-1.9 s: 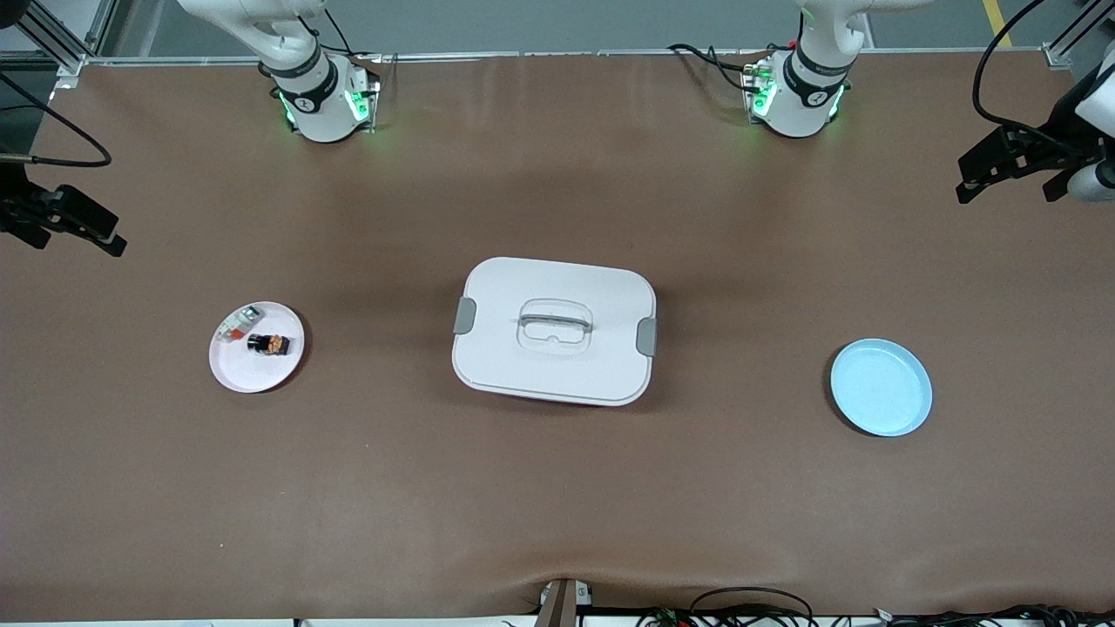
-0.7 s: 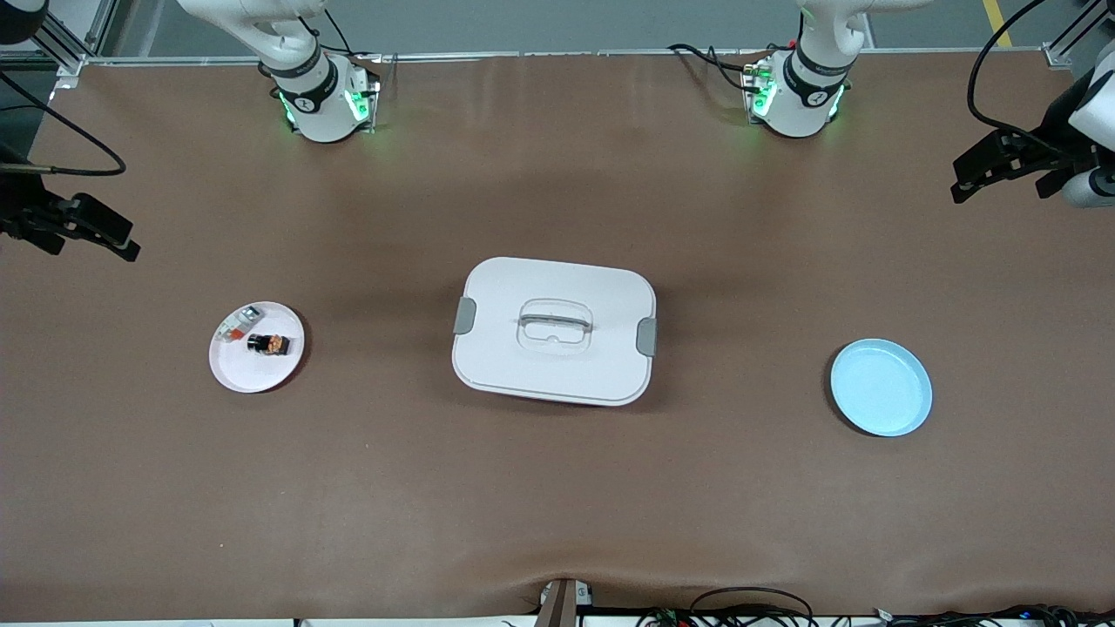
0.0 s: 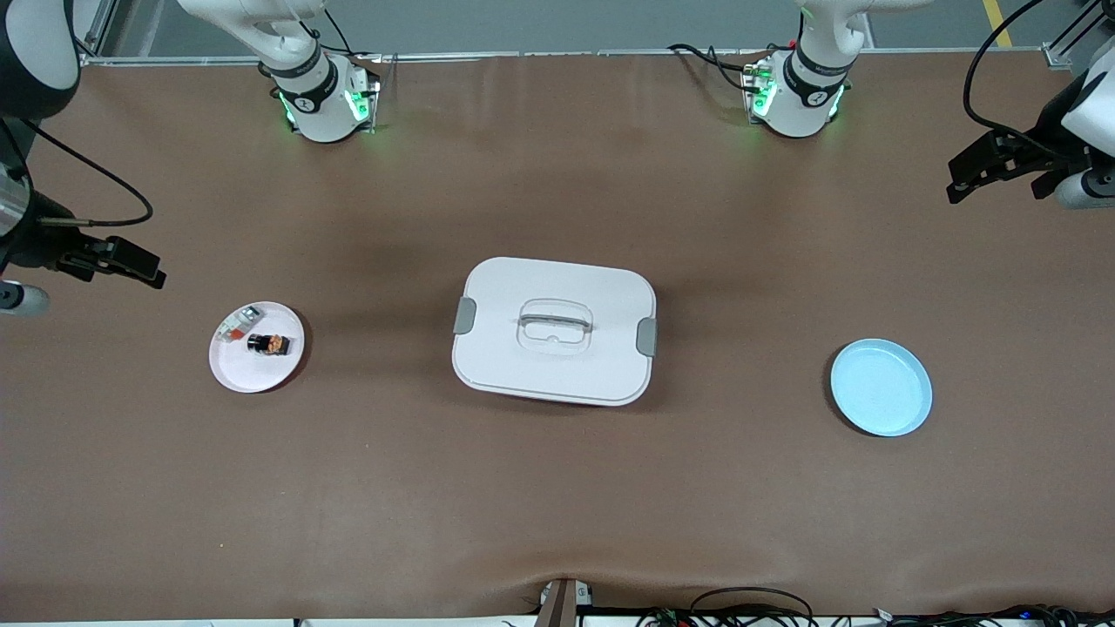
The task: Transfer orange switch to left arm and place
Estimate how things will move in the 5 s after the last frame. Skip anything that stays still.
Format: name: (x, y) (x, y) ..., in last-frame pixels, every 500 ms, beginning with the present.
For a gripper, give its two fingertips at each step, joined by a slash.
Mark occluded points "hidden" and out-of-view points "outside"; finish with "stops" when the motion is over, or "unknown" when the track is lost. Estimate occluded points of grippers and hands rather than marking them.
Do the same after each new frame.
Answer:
robot's right gripper: (97, 276)/(161, 283) (142, 302)/(200, 310) (192, 320)/(242, 324) (212, 331)/(260, 334) (228, 343)/(273, 346) (235, 343)/(279, 346) (241, 344)/(284, 346) (243, 344)/(286, 347) (252, 345)/(284, 348) (251, 347)/(283, 349) (243, 331)/(277, 332)

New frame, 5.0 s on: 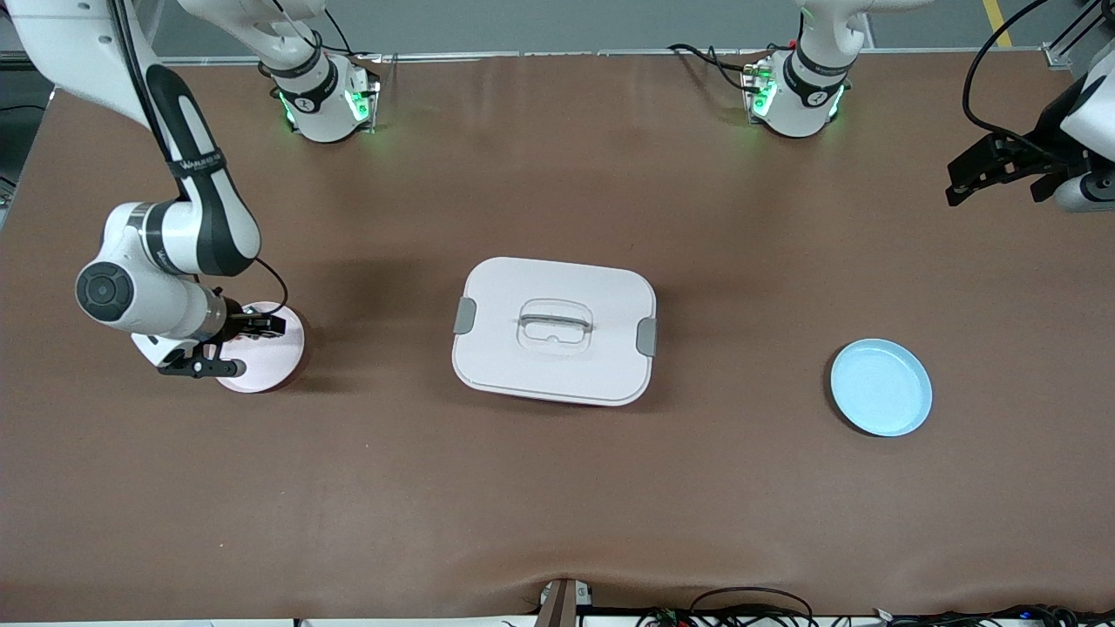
orange and black switch: (267, 326) (310, 310) (382, 287) (474, 252) (534, 242) (568, 240) (583, 239) (594, 239) stops
robot's left gripper: (952, 199)/(1030, 196) (952, 199)/(1029, 196) (935, 204)/(1011, 203) (847, 244)/(909, 255) (719, 254)/(771, 273) (659, 242)/(702, 259) (618, 217)/(654, 233) (594, 217)/(623, 231) (588, 223)/(615, 236) (584, 232)/(606, 242) (583, 235)/(595, 240)
robot's right gripper: (243, 328)/(278, 329) (274, 307)/(310, 314) (355, 276)/(389, 292) (459, 232)/(489, 256) (524, 226)/(547, 256) (566, 215)/(586, 249) (582, 216)/(599, 251) stops

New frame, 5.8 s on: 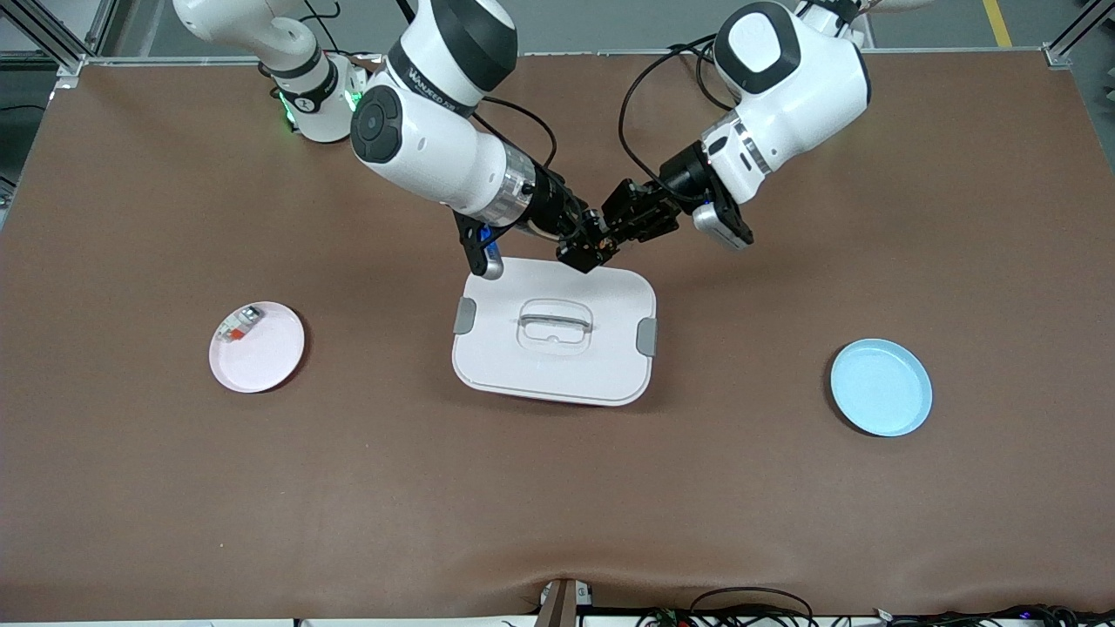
orange and black switch: (594, 239) (635, 266) (681, 295) (728, 315) (800, 325) (847, 332) (884, 342) (911, 355) (887, 380) (874, 381) (875, 383)
robot's left gripper: (589, 240)/(600, 245) (620, 263)/(633, 269) (675, 299)/(689, 304) (722, 319)/(738, 324) (788, 330)/(807, 335) (837, 333)/(857, 340) (887, 335)/(906, 346) (910, 350)/(924, 364) (890, 375)/(900, 391) (876, 379)/(883, 395) (874, 380)/(880, 395)
robot's right gripper: (585, 211)/(606, 256) (583, 213)/(605, 262) (550, 214)/(576, 262) (448, 221)/(488, 256) (356, 244)/(405, 263) (311, 260)/(367, 271) (281, 269)/(340, 276) (212, 289)/(274, 292) (136, 298)/(198, 300) (123, 277)/(187, 278) (119, 247)/(185, 246)

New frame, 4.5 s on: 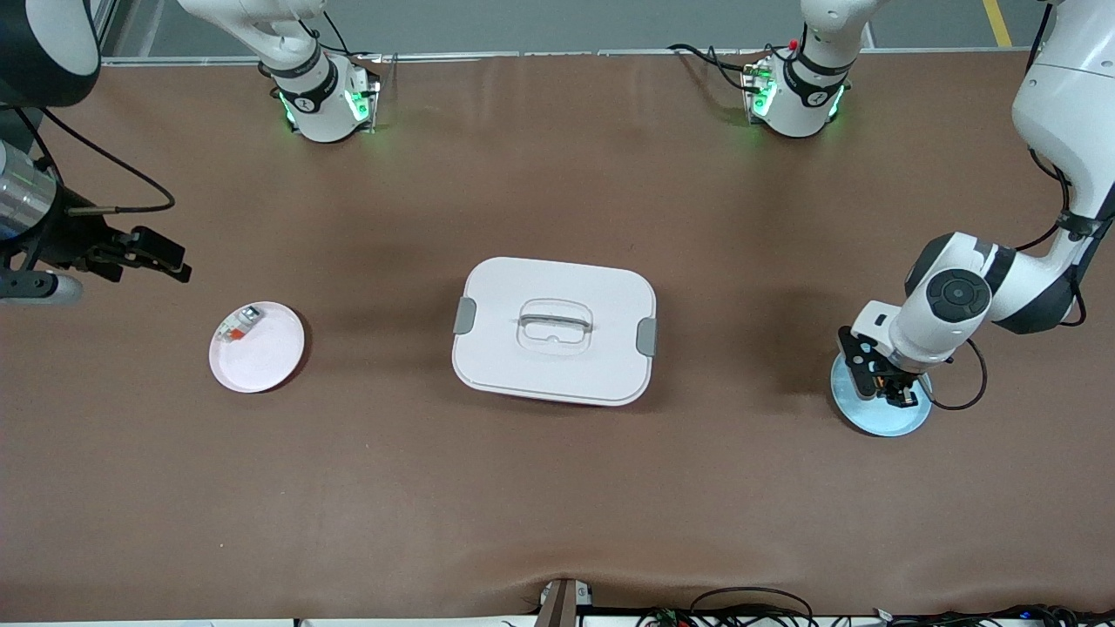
robot's left gripper: (876, 379)/(883, 395) (874, 380)/(880, 395) (883, 376)/(901, 418) (913, 387)/(950, 431) (925, 401)/(979, 439) (901, 409)/(964, 438) (861, 404)/(926, 417) (848, 385)/(917, 391) (908, 320)/(983, 313) (943, 240)/(1021, 232) (943, 205)/(1019, 199)
robot's right gripper: (123, 274)/(187, 275) (119, 247)/(184, 246) (110, 245)/(176, 245) (98, 240)/(166, 240) (94, 239)/(163, 240) (91, 233)/(159, 234) stops

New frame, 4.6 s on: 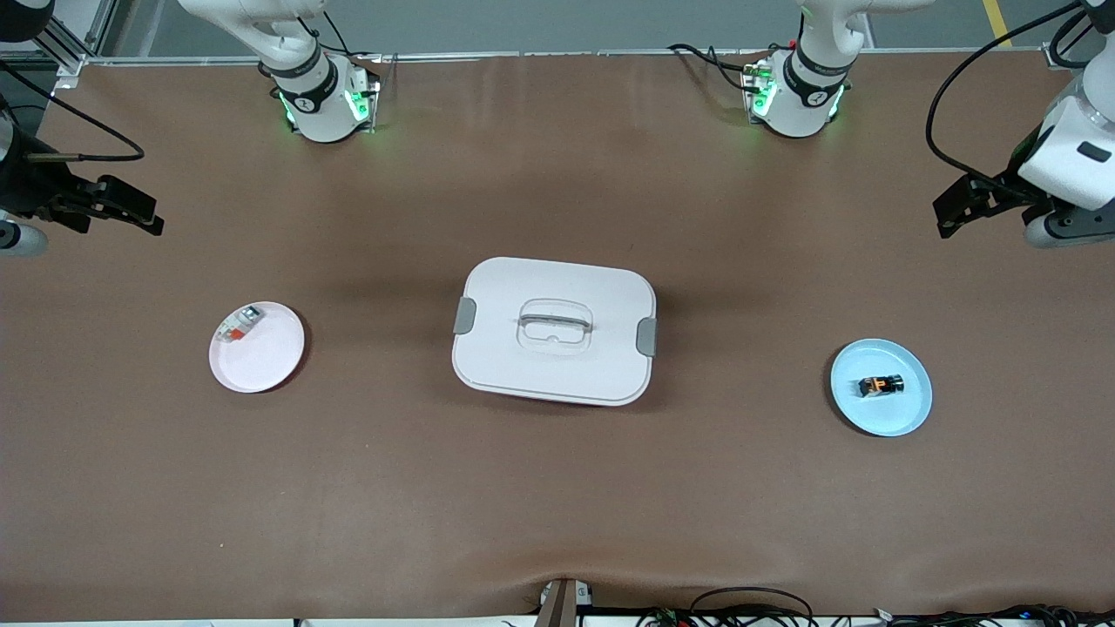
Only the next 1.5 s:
robot's left gripper: (945, 231)/(1022, 223) (943, 198)/(1019, 193) (938, 191)/(1013, 187) (931, 195)/(1005, 192)

